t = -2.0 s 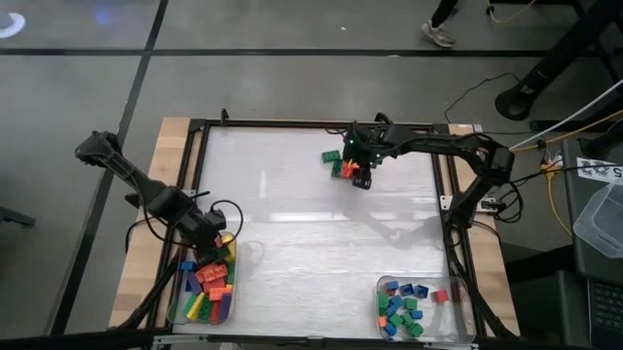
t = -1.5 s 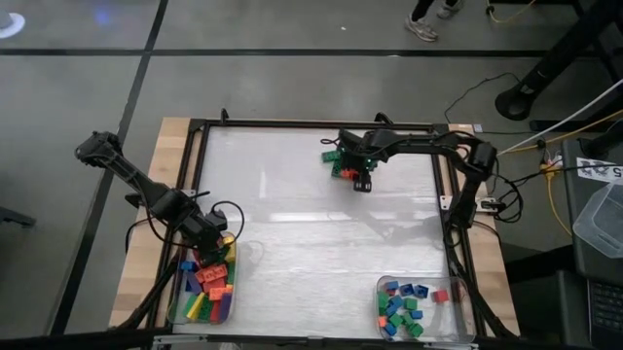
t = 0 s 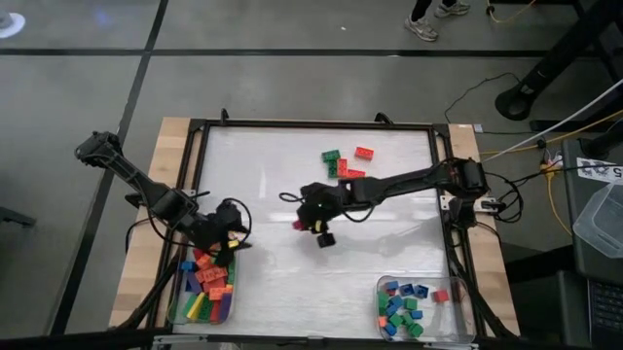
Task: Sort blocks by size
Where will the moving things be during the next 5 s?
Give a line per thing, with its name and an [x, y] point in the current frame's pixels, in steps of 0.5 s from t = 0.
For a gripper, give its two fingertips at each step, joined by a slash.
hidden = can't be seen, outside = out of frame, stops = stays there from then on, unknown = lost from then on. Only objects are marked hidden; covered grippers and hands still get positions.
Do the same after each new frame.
red block: [300, 225] [278, 222] [277, 222] [273, 221] [268, 221] [258, 228] [221, 255] [212, 278] stops
orange block: [355, 175] [355, 175] [355, 175] [355, 175] [355, 175] [355, 175] [355, 175] [355, 175] [355, 175] [355, 176] [341, 198]
robot's left gripper: [250, 236]/[251, 248] [268, 222]/[269, 235] [280, 215]/[281, 228] [283, 213]/[285, 224] [280, 217]/[281, 222] [267, 227]/[268, 232] [215, 270]/[215, 276] [212, 264]/[214, 274] stops
robot's right gripper: [304, 229]/[301, 222] [275, 229]/[272, 220] [273, 228]/[271, 221] [272, 228]/[270, 220] [270, 220]/[269, 212] [280, 214]/[279, 199] [322, 183]/[322, 171] [340, 176]/[342, 165] [352, 180]/[353, 169] [353, 184]/[355, 173] [348, 196]/[349, 190]

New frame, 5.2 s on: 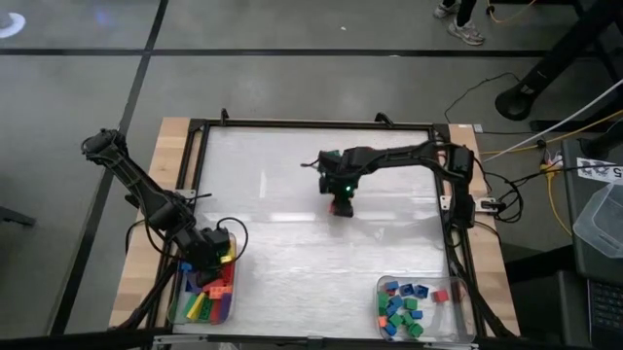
orange block: [335, 207] [305, 236] [293, 250] [294, 252] [294, 252] [292, 250] [271, 256] [245, 263] [220, 270] stops
robot's left gripper: [220, 267]/[222, 277] [265, 245]/[262, 259] [291, 248]/[286, 260] [295, 245]/[290, 257] [295, 245]/[290, 256] [293, 248]/[290, 253] [280, 247]/[278, 253] [225, 266]/[222, 271] [206, 258]/[206, 265] stops
robot's right gripper: [337, 212]/[337, 206] [304, 246]/[300, 238] [290, 256]/[286, 248] [291, 259]/[288, 251] [291, 260]/[288, 252] [287, 256]/[283, 247] [285, 246]/[280, 231] [302, 201]/[304, 187] [317, 177]/[322, 164] [322, 169]/[328, 156] [327, 169]/[337, 159]

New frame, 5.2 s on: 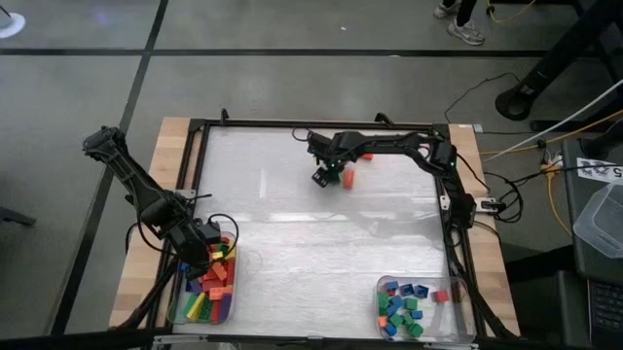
orange block: [348, 179] [355, 192] [356, 194] [356, 194] [356, 194] [356, 194] [356, 194] hidden hidden hidden hidden
green block: [334, 177] [331, 199] [330, 204] [335, 209] [343, 215] [343, 215] hidden hidden hidden hidden hidden
robot's left gripper: [209, 258]/[210, 267] [210, 257]/[211, 266] [210, 257]/[212, 265] [214, 258]/[215, 267] [214, 258]/[214, 267] [215, 257]/[215, 267] [217, 255]/[218, 264] [217, 255]/[219, 264] [220, 252]/[222, 261] [233, 240]/[236, 248] [246, 216]/[251, 220]
robot's right gripper: [325, 176]/[335, 166] [319, 204]/[327, 192] [318, 202]/[326, 190] [326, 204]/[337, 194] [320, 217]/[332, 207] [329, 230]/[333, 216] [349, 228]/[340, 215] [350, 223]/[339, 211] [346, 219]/[338, 211] [307, 219]/[304, 210] [261, 209]/[260, 199]

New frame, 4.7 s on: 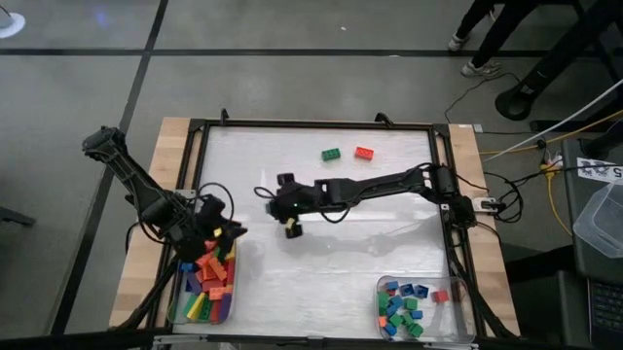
green block: hidden [265, 205] [265, 205] hidden hidden hidden hidden hidden hidden hidden [193, 279]
robot's left gripper: [242, 226]/[247, 232] [249, 208]/[255, 211] [259, 198]/[266, 201] [268, 200]/[275, 203] [270, 203]/[276, 207] [270, 200]/[277, 203] [271, 202]/[278, 204] [273, 201]/[276, 203] [272, 200]/[275, 203] [234, 242]/[235, 244] [198, 253]/[201, 258]
robot's right gripper: [274, 213]/[273, 203] [263, 210]/[263, 200] [267, 210]/[268, 200] [271, 211]/[272, 201] [273, 212]/[274, 202] [273, 212]/[274, 202] [272, 207]/[274, 197] [272, 207]/[274, 197] [271, 211]/[274, 195] [319, 209]/[317, 193] [352, 212]/[348, 197]

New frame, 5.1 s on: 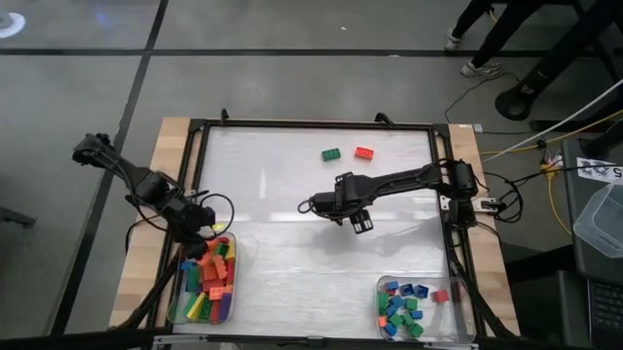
orange block: hidden hidden hidden hidden [278, 223] [275, 208] [284, 209] hidden hidden hidden [263, 222]
green block: [193, 279] [184, 300] stops
robot's left gripper: [197, 253]/[201, 259] [202, 248]/[206, 255] [204, 247]/[208, 254] [212, 238]/[216, 246] [240, 217]/[246, 220] [265, 211]/[271, 213] [270, 210]/[276, 211] [279, 206]/[286, 208] [283, 206]/[290, 209] [284, 210]/[287, 211] [271, 215]/[274, 217]
robot's right gripper: [356, 211]/[351, 196] [366, 196]/[358, 184] [361, 204]/[353, 192] [341, 216]/[338, 209] [277, 226]/[274, 217] [269, 210]/[270, 200] [285, 214]/[286, 204] [284, 216]/[286, 206] [281, 216]/[283, 206] [281, 217]/[283, 207] [283, 217]/[284, 199]

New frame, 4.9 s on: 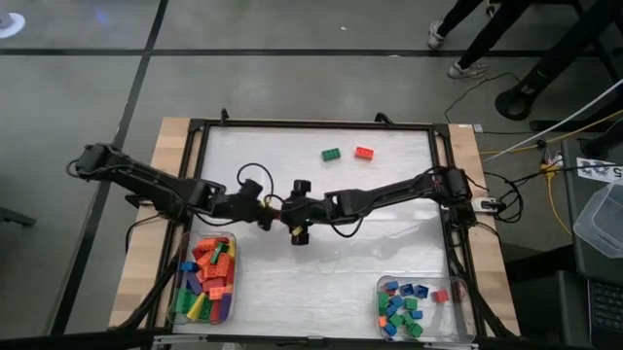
orange block: [276, 216] [210, 247] [201, 262] [197, 269] stops
green block: [331, 155] [331, 155] hidden [331, 155] [331, 156] [311, 178] hidden hidden hidden hidden hidden
robot's left gripper: [277, 211]/[280, 213] [216, 255]/[217, 258] [193, 253]/[199, 258] [195, 250]/[202, 257] [200, 246]/[206, 252] [233, 234]/[238, 238] [245, 207]/[252, 210] [247, 211]/[255, 215] stops
robot's right gripper: [281, 220]/[282, 202] [299, 188]/[300, 171] [320, 162]/[321, 147] [332, 162]/[332, 148] [334, 167]/[333, 155] [317, 183]/[317, 176] [273, 206]/[273, 199] [274, 197]/[274, 193] [283, 200]/[283, 188] [285, 208]/[285, 196] [289, 202]/[288, 191]

